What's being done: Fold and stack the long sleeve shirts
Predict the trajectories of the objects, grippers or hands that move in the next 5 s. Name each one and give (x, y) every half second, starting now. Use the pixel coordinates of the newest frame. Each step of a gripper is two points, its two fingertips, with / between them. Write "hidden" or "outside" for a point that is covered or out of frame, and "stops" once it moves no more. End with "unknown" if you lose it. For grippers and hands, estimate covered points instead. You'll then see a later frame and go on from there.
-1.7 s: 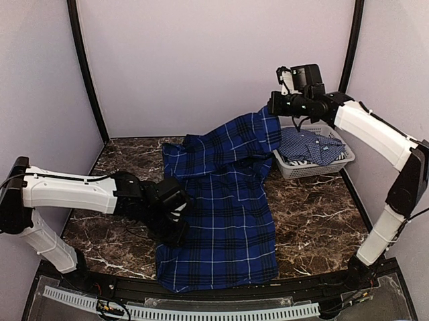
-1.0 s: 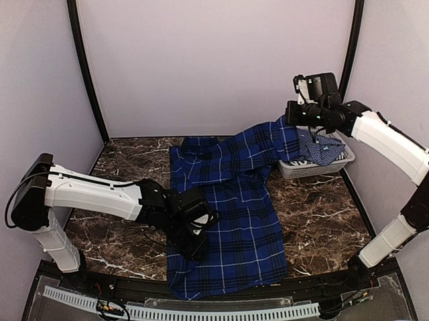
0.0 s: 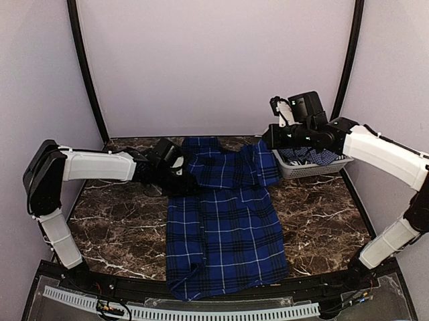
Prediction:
blue plaid long sleeve shirt: (224, 216) (220, 214) (216, 211) stops
robot's left gripper: (188, 194)/(201, 192) (186, 179)/(197, 176) (191, 159)/(202, 156) (176, 169)/(185, 165) (176, 224)/(183, 222) (177, 254)/(182, 254) (177, 259)/(184, 258) (171, 206)/(179, 203) (163, 193)/(171, 189) (162, 194)/(169, 190) (158, 203)/(166, 199)
robot's right gripper: (263, 138)/(263, 138) (248, 152)/(248, 152) (229, 158)/(229, 158) (225, 163)/(225, 163) (232, 164)/(232, 164) (230, 167)/(230, 167) (228, 168)/(229, 168) (204, 179)/(204, 179) (179, 209)/(179, 209) (167, 209)/(167, 209) (159, 217)/(159, 217)

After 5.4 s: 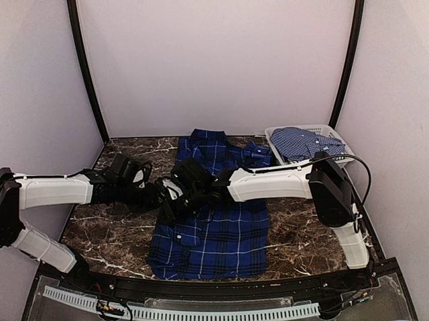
blue plaid long sleeve shirt: (214, 210) (214, 210) (214, 210) (214, 210) (214, 210) (214, 210) (214, 210) (213, 210) (208, 214) (195, 222) (195, 221)
robot's left gripper: (160, 206)/(167, 202) (162, 210)/(169, 206) (162, 210)/(169, 207) (162, 210)/(169, 207) (162, 211)/(169, 208) (163, 212)/(169, 209) (165, 210)/(172, 207) (183, 202)/(188, 198) (173, 213)/(179, 209) (159, 222)/(164, 219) (156, 225)/(161, 222)
robot's right gripper: (158, 223)/(158, 223) (172, 235)/(181, 231) (179, 254)/(189, 244) (187, 250)/(195, 241) (186, 254)/(194, 245) (191, 249)/(191, 248) (191, 251)/(191, 251) (196, 231)/(204, 226) (227, 205)/(235, 202) (212, 182)/(221, 180) (200, 144)/(212, 142)

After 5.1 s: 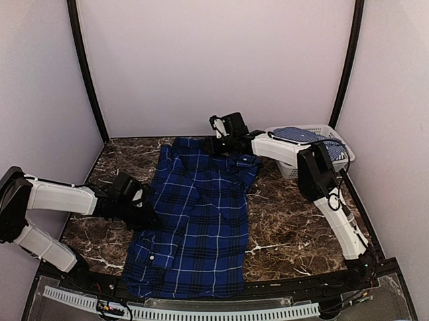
robot's left gripper: (155, 225)/(161, 223) (158, 223)/(163, 220) (159, 223)/(165, 221) (160, 223)/(166, 221) (160, 223)/(166, 221) (161, 223)/(167, 221) (162, 217)/(168, 215) (168, 170)/(174, 168) (172, 165)/(177, 162) (169, 162)/(174, 159) (177, 159)/(183, 156)
robot's right gripper: (202, 147)/(213, 146) (199, 145)/(206, 145) (208, 143)/(208, 143) (207, 149)/(215, 149) (215, 153)/(215, 153) (222, 143)/(222, 143) (223, 138)/(233, 139) (207, 160)/(214, 160) (220, 178)/(227, 178) (227, 179)/(235, 179) (215, 173)/(226, 171)

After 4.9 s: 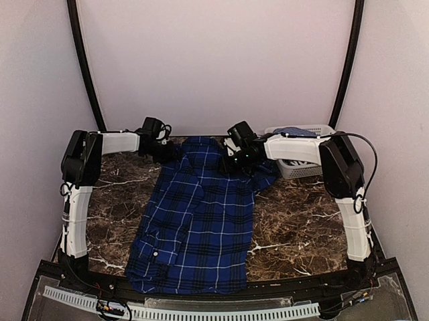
blue plaid long sleeve shirt: (200, 218) (200, 218) (200, 218) (200, 218) (200, 218) (200, 218) (200, 218) (200, 218) (199, 217) (197, 214) (193, 210)
robot's left gripper: (175, 160)/(181, 157) (184, 150)/(190, 148) (182, 158)/(188, 156) (189, 155)/(190, 155) (190, 154)/(190, 153) (191, 151)/(191, 151) (187, 151)/(188, 151) (183, 145)/(193, 142) (181, 146)/(191, 143) (182, 170)/(188, 169) (172, 163)/(178, 161)
robot's right gripper: (217, 172)/(228, 171) (208, 177)/(218, 176) (206, 183)/(217, 182) (203, 186)/(213, 185) (199, 190)/(209, 188) (200, 193)/(205, 192) (206, 194)/(206, 194) (211, 186)/(220, 185) (241, 180)/(252, 180) (252, 187)/(265, 187) (252, 166)/(266, 166)

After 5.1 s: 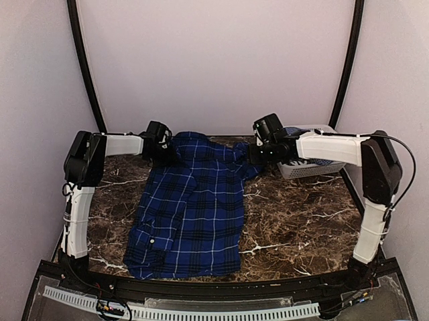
robot's left gripper: (172, 163)/(177, 161) (173, 164)/(179, 162) (172, 153)/(179, 150) (168, 163)/(175, 160) (165, 172)/(171, 169) (165, 186)/(173, 181) (166, 191)/(173, 186) (166, 192)/(173, 187) (165, 193)/(173, 188) (165, 195)/(171, 190) (156, 211)/(167, 200)
robot's right gripper: (246, 157)/(261, 157) (232, 151)/(247, 149) (244, 159)/(252, 158) (246, 149)/(247, 149) (211, 165)/(214, 163) (202, 187)/(213, 183) (199, 193)/(209, 190) (201, 200)/(212, 197) (201, 198)/(202, 198) (192, 202)/(192, 202) (164, 210)/(164, 210)

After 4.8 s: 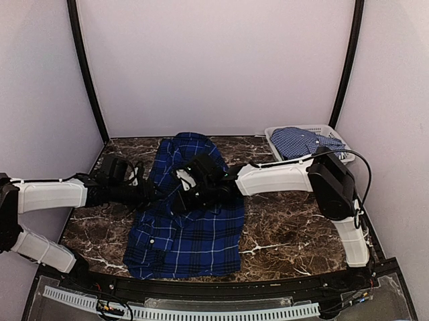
blue plaid long sleeve shirt: (188, 212) (188, 212) (188, 212) (188, 212) (188, 209) (195, 201) (202, 199) (204, 199) (204, 198) (202, 197) (199, 196)
robot's left gripper: (158, 204)/(167, 195) (155, 213)/(165, 201) (156, 215)/(163, 206) (161, 187)/(162, 186) (167, 124)/(168, 124) (177, 95)/(178, 94) (189, 93)/(189, 93) (188, 86)/(189, 86) (188, 83)/(189, 83) (188, 75)/(188, 75) (166, 77)/(167, 77)
robot's right gripper: (172, 209)/(172, 209) (160, 213)/(164, 212) (169, 214)/(175, 212) (221, 195)/(232, 193) (236, 200)/(247, 200) (241, 194)/(241, 194) (243, 178)/(256, 179) (249, 217)/(263, 215) (258, 231)/(269, 229) (263, 236)/(263, 236) (238, 244)/(238, 244)

